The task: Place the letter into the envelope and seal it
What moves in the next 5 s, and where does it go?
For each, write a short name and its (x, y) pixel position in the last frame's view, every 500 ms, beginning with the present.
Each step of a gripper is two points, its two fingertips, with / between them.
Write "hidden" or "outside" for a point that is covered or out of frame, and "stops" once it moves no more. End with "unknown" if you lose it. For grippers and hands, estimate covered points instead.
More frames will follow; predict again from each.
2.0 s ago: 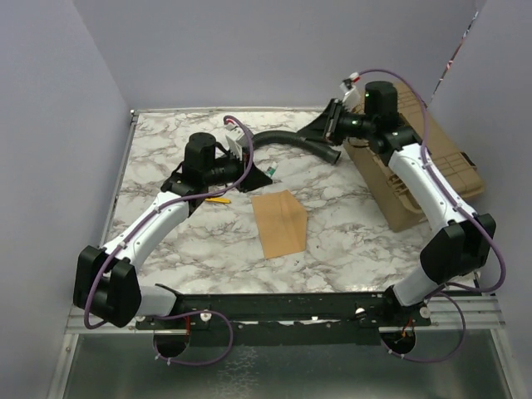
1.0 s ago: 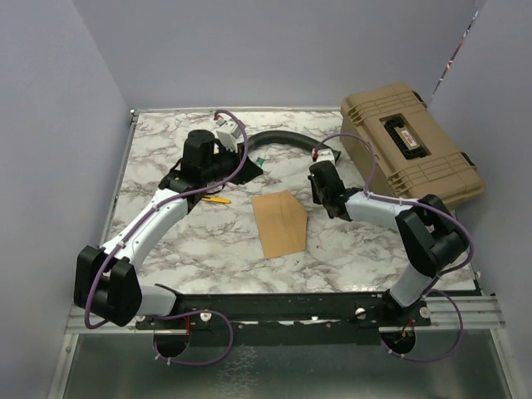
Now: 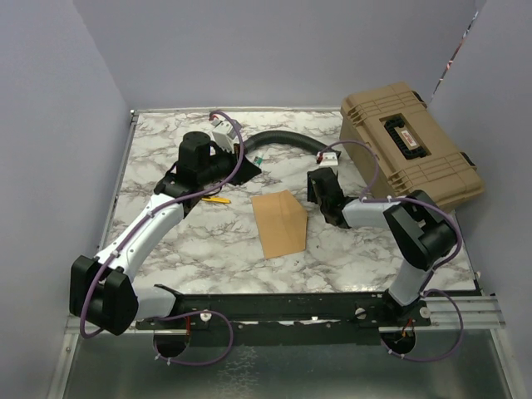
green and white glue stick: (257, 163) (257, 162) (263, 145) (267, 144) (265, 150) (265, 155) (265, 147) (260, 121) (255, 112) (254, 108) (252, 105)
robot's left gripper: (259, 169)/(260, 170) (259, 168)/(260, 169) (266, 153)/(267, 153) (271, 152)/(272, 153) (266, 156)/(272, 160) (267, 161)/(270, 163) (271, 151)/(271, 152) (265, 120)/(266, 120) (260, 110)/(261, 109) (259, 107)/(259, 106) (256, 100)/(256, 100)
robot's right gripper: (311, 187)/(323, 186) (302, 163)/(317, 163) (275, 140)/(292, 136) (267, 137)/(271, 136) (263, 144)/(263, 144) (262, 153)/(262, 153) (269, 155)/(277, 146) (269, 138)/(272, 136) (264, 118)/(267, 115) (260, 120)/(260, 120) (265, 112)/(262, 115)

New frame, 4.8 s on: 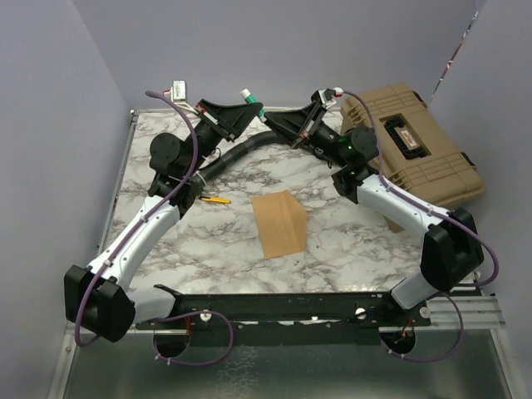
green and white glue stick: (254, 106) (250, 104) (247, 102) (245, 101) (246, 101) (246, 101) (246, 104) stops
robot's left gripper: (258, 102)/(258, 102) (249, 95)/(249, 95) (250, 98)/(251, 97) (251, 99)/(252, 98) (251, 99)/(252, 98) (251, 99)/(251, 98) (256, 108)/(256, 108) (250, 105)/(250, 105) stops
robot's right gripper: (265, 116)/(265, 116) (261, 109)/(260, 114) (257, 125)/(272, 105) (251, 117)/(257, 108) (249, 116)/(257, 106) (252, 113)/(252, 113) (260, 121)/(260, 123) (272, 114)/(284, 96) (247, 125)/(256, 110) (248, 120)/(254, 112) (248, 117)/(251, 113)

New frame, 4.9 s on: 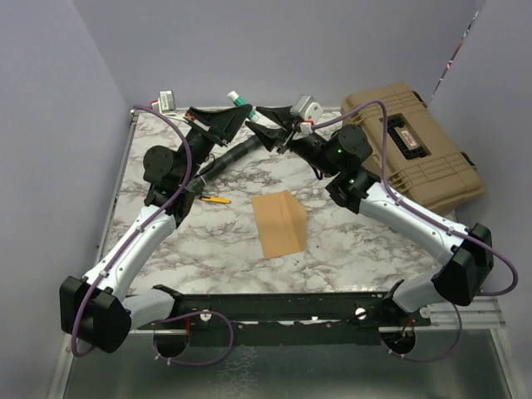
green and white glue stick: (243, 106) (248, 111) (251, 114) (247, 112) (247, 111) (245, 110) (243, 110) stops
robot's left gripper: (249, 105)/(249, 105) (252, 107)/(252, 107) (257, 113)/(257, 113) (252, 111)/(253, 111) (251, 109)/(252, 109) (251, 108)/(251, 108) (248, 107)/(248, 107) stops
robot's right gripper: (247, 119)/(255, 108) (252, 121)/(254, 118) (259, 126)/(257, 126) (273, 115)/(281, 94) (253, 133)/(261, 117) (250, 129)/(257, 115) (250, 121)/(252, 118) (248, 125)/(254, 113) (245, 126)/(253, 108) (242, 128)/(250, 114) (245, 129)/(254, 113)

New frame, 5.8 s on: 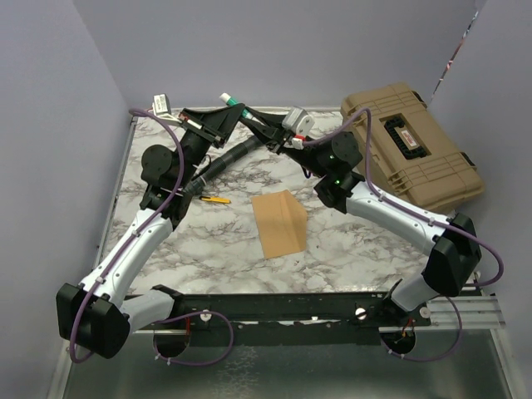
green and white glue stick: (238, 108) (255, 110) (260, 126) (260, 136) (260, 136) (260, 135) (259, 134) (255, 131) (253, 128) (253, 127) hidden
robot's left gripper: (244, 106)/(244, 105) (239, 114)/(242, 104) (252, 129)/(252, 121) (254, 137)/(254, 133) (254, 136)/(254, 136) (254, 137)/(254, 136) (251, 136)/(250, 135) (247, 131)/(247, 130) (247, 130)/(246, 129) (246, 128)/(245, 127) (250, 140)/(243, 126)
robot's right gripper: (242, 111)/(243, 110) (259, 112)/(260, 110) (262, 134)/(263, 131) (263, 138)/(263, 135) (261, 147)/(263, 131) (253, 147)/(256, 127) (253, 137)/(258, 118) (250, 139)/(255, 119) (245, 136)/(249, 116) (243, 130)/(244, 124) (255, 112)/(258, 108)

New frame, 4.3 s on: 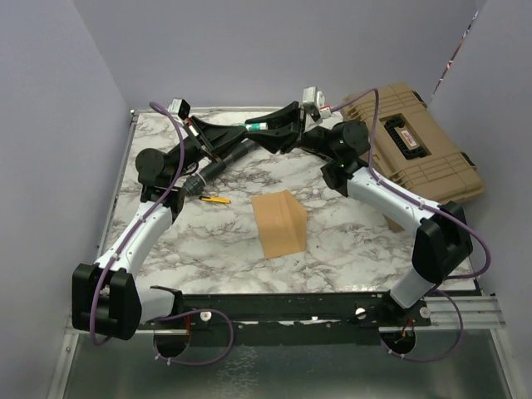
robot's left gripper: (246, 129)/(245, 128) (249, 134)/(241, 122) (244, 162)/(251, 152) (265, 205)/(269, 203) (271, 206)/(272, 206) (270, 212)/(270, 212) stops
robot's right gripper: (244, 131)/(246, 123) (244, 124)/(246, 119) (273, 135)/(277, 133) (281, 218)/(284, 216) (282, 214)/(286, 213) (280, 217)/(283, 215) (277, 212)/(281, 210) (279, 222)/(283, 219) (272, 217)/(276, 214) (281, 223)/(285, 221) (275, 213)/(279, 211)

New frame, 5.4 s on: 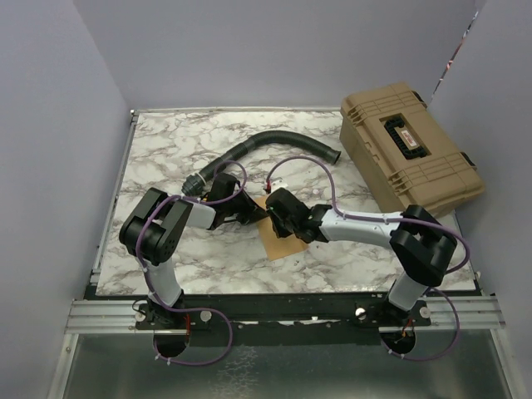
robot's left gripper: (268, 215)/(268, 215) (268, 215)/(268, 215) (268, 215)/(268, 215) (268, 215)/(268, 215) (269, 213)/(269, 213) (266, 209)/(278, 202) (253, 215)/(270, 208) (248, 217)/(264, 209) (259, 215)/(262, 214) (268, 221)/(268, 221) (268, 220)/(268, 220)
robot's right gripper: (276, 226)/(280, 224) (278, 213)/(282, 211) (283, 224)/(287, 222) (275, 213)/(280, 212) (294, 193)/(299, 193) (321, 195)/(324, 197) (306, 194)/(308, 196) (305, 197)/(313, 204) (317, 205)/(325, 211) (311, 218)/(311, 218) (294, 217)/(294, 217)

